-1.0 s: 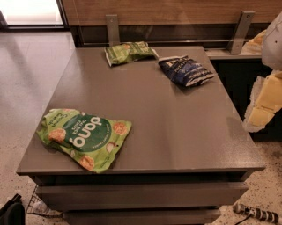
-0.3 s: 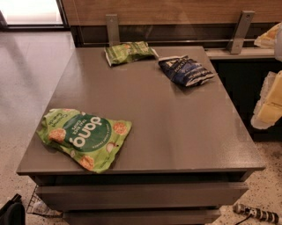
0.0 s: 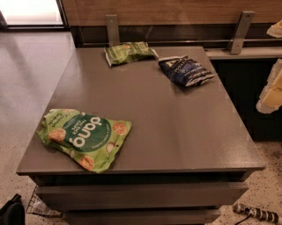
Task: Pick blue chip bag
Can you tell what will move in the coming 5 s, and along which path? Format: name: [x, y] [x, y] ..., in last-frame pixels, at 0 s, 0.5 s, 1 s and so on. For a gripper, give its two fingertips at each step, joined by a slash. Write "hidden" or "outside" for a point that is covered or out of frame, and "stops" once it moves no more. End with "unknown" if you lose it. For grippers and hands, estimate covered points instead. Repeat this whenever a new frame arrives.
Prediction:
blue chip bag: [185, 71] [185, 71] [185, 71] [185, 71] [185, 71] [185, 71] [184, 71] [181, 72] [177, 71] stops
robot gripper: [263, 109]/[268, 32] [244, 79]/[266, 20] [224, 67]/[255, 23] [204, 61]/[238, 28] [195, 66]/[229, 35] [174, 80]/[203, 52] [170, 85]/[197, 60] [171, 85]/[193, 63] [172, 83]/[187, 66] [174, 80]/[184, 68] [175, 79]/[182, 69]

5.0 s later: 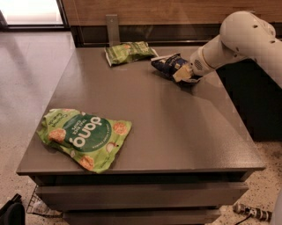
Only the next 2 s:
blue chip bag: [177, 69] [177, 69] [177, 69] [175, 49] [171, 32]
robot gripper: [175, 79]/[182, 69] [176, 79]/[183, 69] [176, 79]/[183, 69] [175, 58]/[182, 49] [172, 43]/[179, 33]

